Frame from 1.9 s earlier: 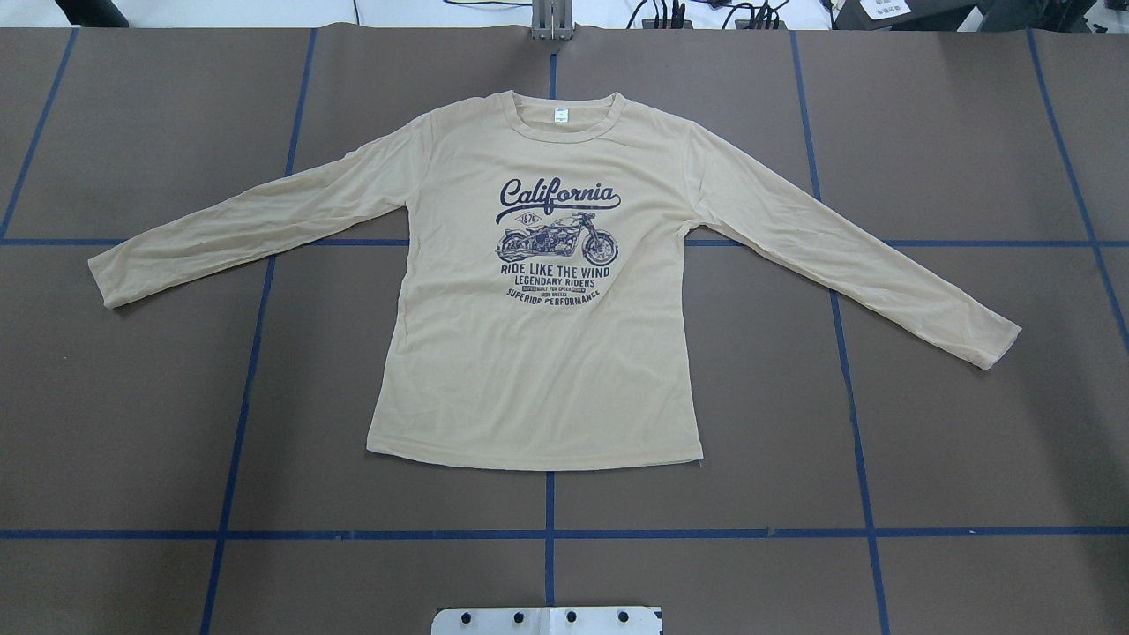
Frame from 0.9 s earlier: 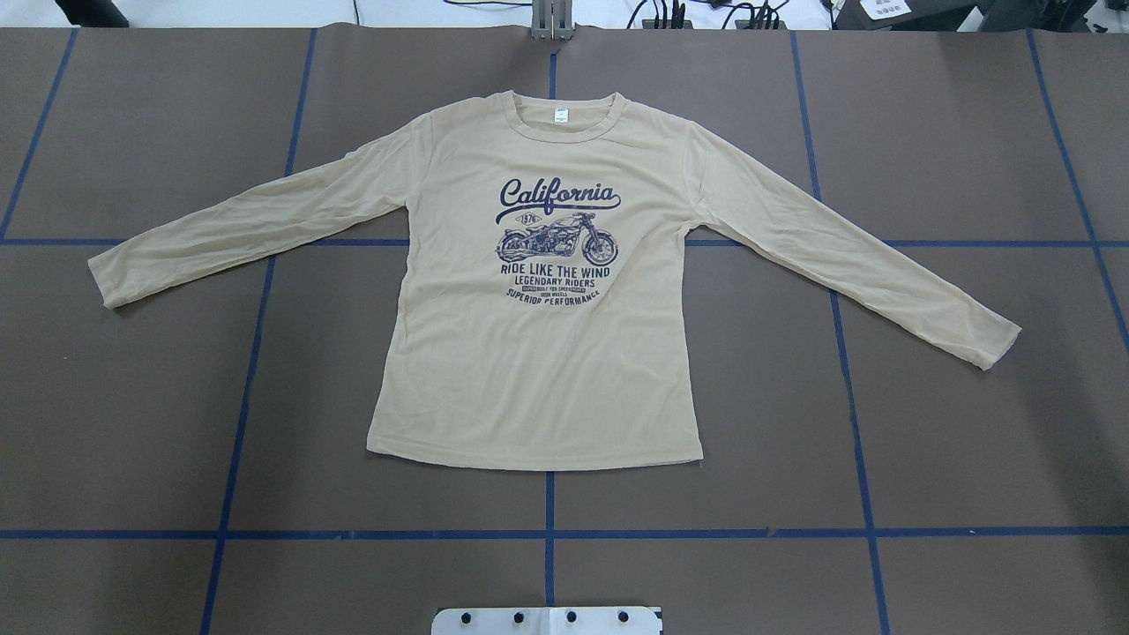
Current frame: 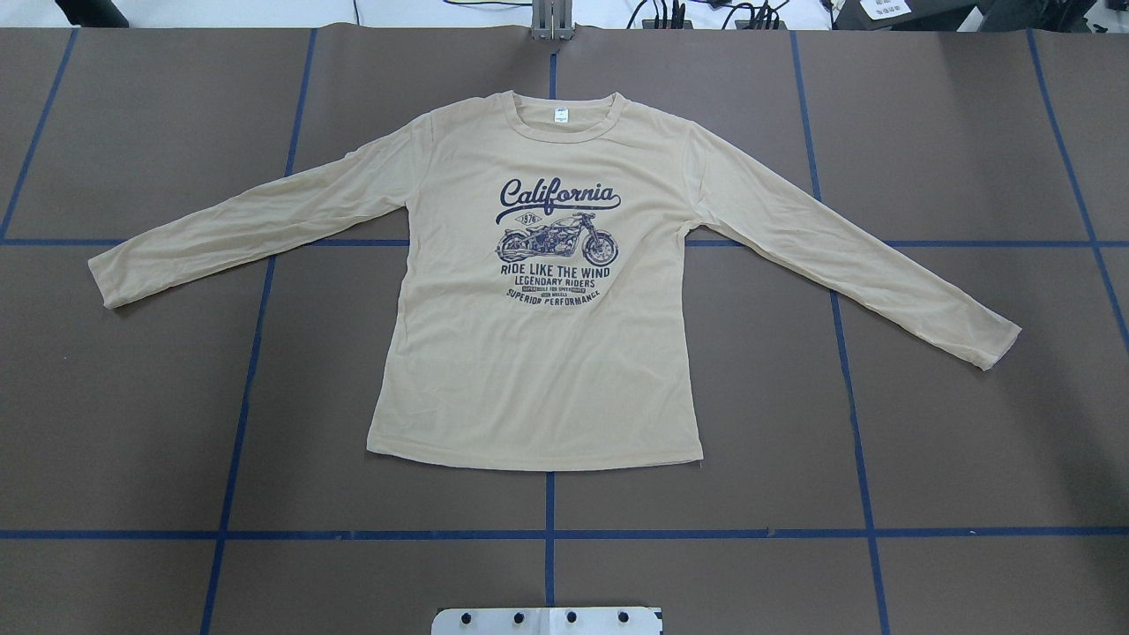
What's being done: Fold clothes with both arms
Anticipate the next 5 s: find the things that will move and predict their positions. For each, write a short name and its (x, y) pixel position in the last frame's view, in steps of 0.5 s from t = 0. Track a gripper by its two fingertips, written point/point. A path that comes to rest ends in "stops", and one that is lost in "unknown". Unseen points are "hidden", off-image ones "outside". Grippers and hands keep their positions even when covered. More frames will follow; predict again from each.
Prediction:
robot's right gripper: outside outside (1120, 234)/outside (1021, 279)/(1084, 274) (1019, 306)/(1073, 298) (1000, 320)/(1048, 311) (994, 331)/(1036, 323) (996, 335)/(1029, 329) (1006, 331)/(1008, 330) (994, 311)/(995, 311) (951, 215)/(952, 215)

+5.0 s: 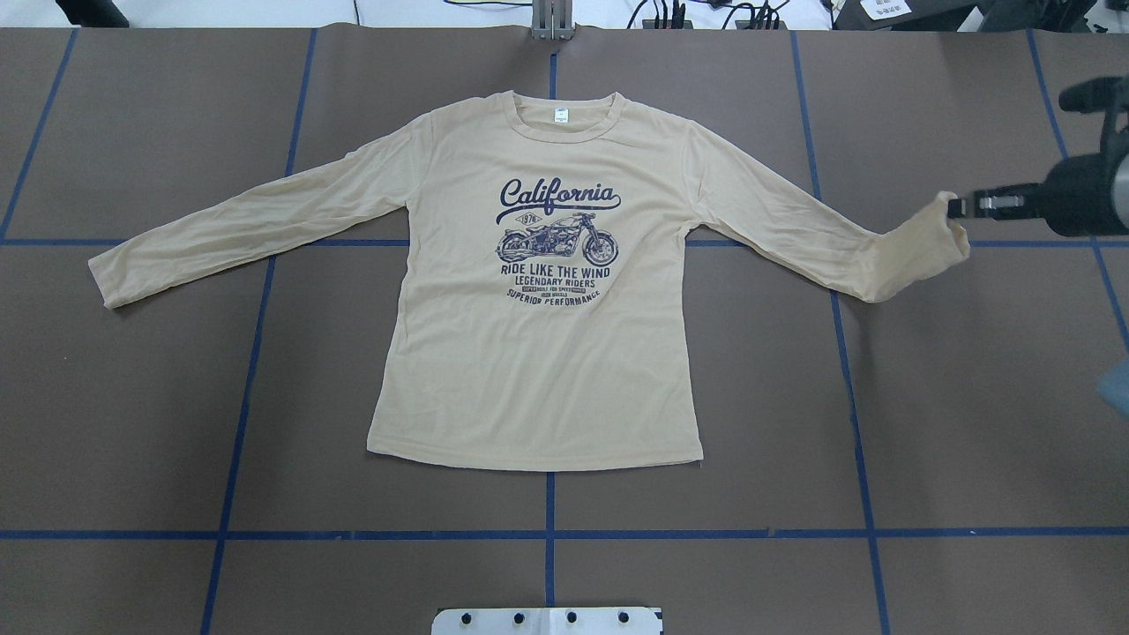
cream long-sleeve shirt: (545, 273) (522, 272) (504, 275) stops
robot's left gripper: outside outside outside outside outside outside outside outside outside/(48, 225) (46, 241)/(107, 260) (81, 265)/(140, 287)
robot's right gripper: (946, 210)/(947, 210) (735, 114)/(736, 114) (543, 49)/(544, 49) (413, 44)/(414, 44) (333, 27)/(347, 34) outside/(348, 36) (375, 21)/(459, 48) (604, 81)/(688, 89) (871, 146)/(953, 134) (1077, 210)/outside (1123, 232)/outside

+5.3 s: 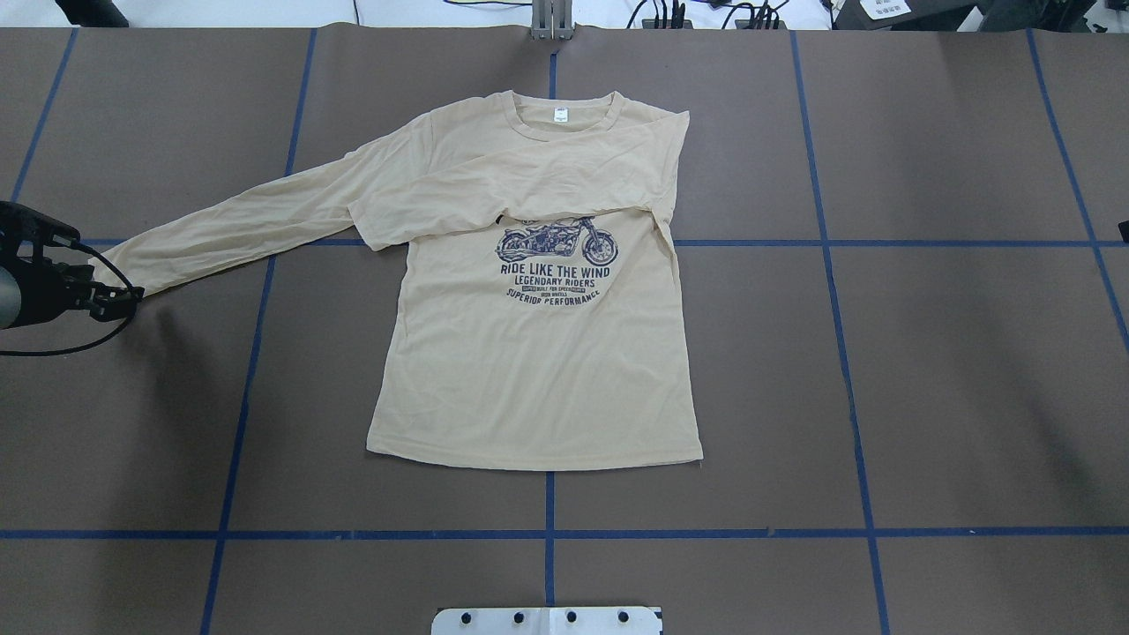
cream long-sleeve shirt: (499, 277) (499, 277) (499, 277) (499, 277) (499, 277) (499, 277) (499, 277) (503, 277) (510, 277) (527, 278) (540, 283)
robot's left gripper: (90, 273)/(142, 295) (101, 283)/(130, 297) (95, 288)/(122, 302) (100, 291)/(119, 300) (101, 291)/(119, 301) (105, 295)/(124, 305) (117, 300)/(120, 302) (136, 291)/(137, 291) (185, 207)/(186, 207) (319, 104)/(320, 105) (537, 97)/(538, 97)

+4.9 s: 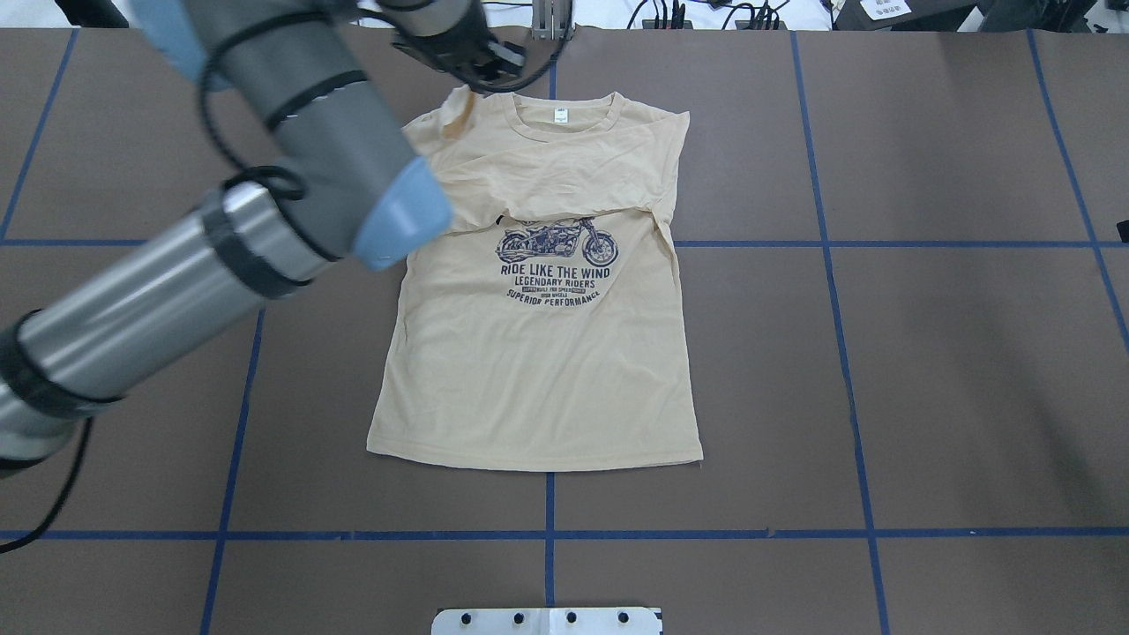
robot's left gripper: (481, 87)/(482, 87) (643, 138)/(644, 138) (690, 149)/(722, 142) (617, 164)/(689, 165) (456, 221)/(528, 236) (310, 277)/(381, 298) (289, 362)/(357, 367) (324, 434)/(388, 434) (361, 437)/(401, 437) stops
robot's right gripper: (1122, 232)/outside (1122, 231)/outside (1122, 231)/outside (1108, 219)/outside (973, 235)/(1042, 231) (836, 311)/(907, 315) (776, 371)/(850, 379) (750, 382)/(823, 392) (741, 382)/(814, 392) stops

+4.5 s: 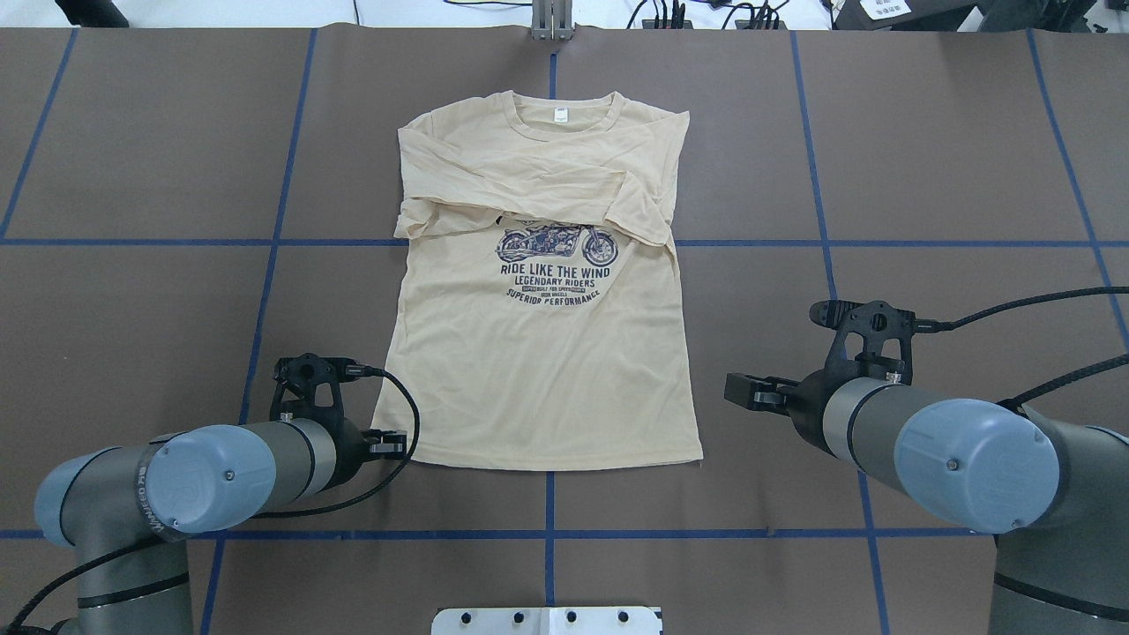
robot's left gripper: (368, 436)/(402, 437) (363, 437)/(393, 438) (367, 438)/(390, 439) (379, 438)/(380, 438) (380, 437)/(380, 437) (383, 437)/(383, 437) (384, 437)/(384, 437) (383, 437)/(383, 437) (383, 436)/(383, 436) (383, 436)/(383, 436) (383, 454)/(384, 454)
robot's right gripper: (738, 383)/(811, 392) (736, 384)/(809, 393) (736, 384)/(809, 393) (730, 391)/(802, 399) (679, 408)/(749, 416) (660, 425)/(707, 432) (676, 428)/(701, 431) (681, 431)/(706, 434) (681, 439)/(700, 441) (689, 438)/(690, 438) (705, 438)/(706, 438)

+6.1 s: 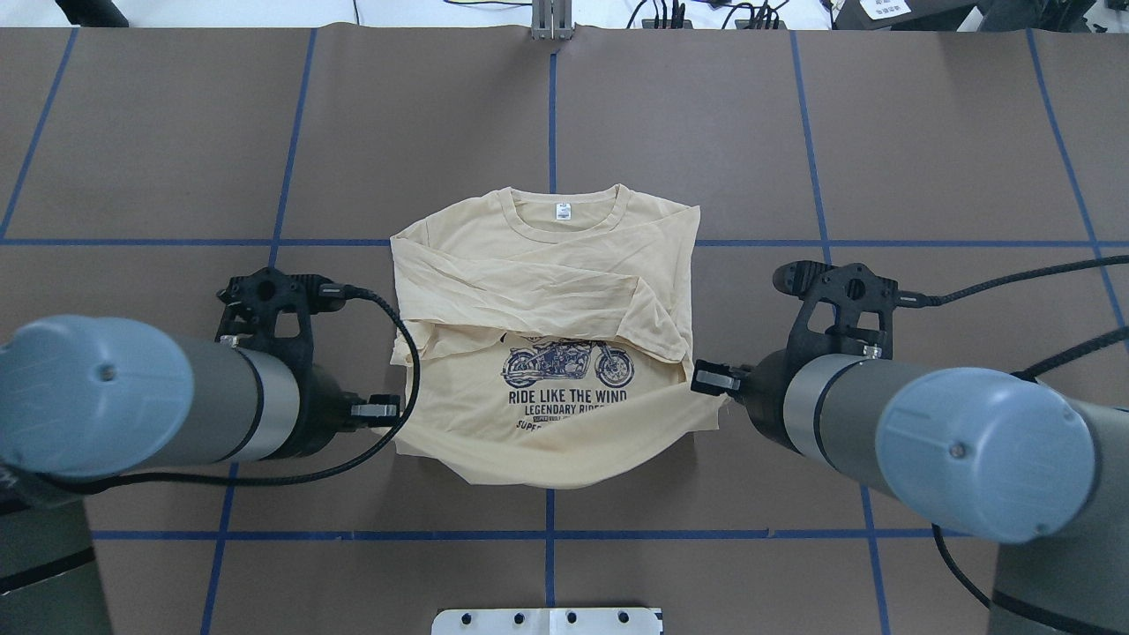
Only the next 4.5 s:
cream long-sleeve shirt: (549, 335) (552, 304) (551, 291) stops
robot's left gripper: (374, 411)/(374, 411) (359, 278)/(360, 278) (378, 201)/(378, 201) (386, 192)/(386, 192) (366, 182)/(402, 190) (313, 231)/(376, 245) (358, 320)/(417, 331) (381, 350)/(428, 360) (399, 365)/(427, 371) (414, 362)/(415, 362)
robot's right gripper: (723, 376)/(724, 376) (729, 260)/(729, 261) (717, 196)/(718, 196) (686, 173)/(686, 173) (680, 159)/(715, 166) (709, 171)/(774, 177) (720, 177)/(784, 182) stops

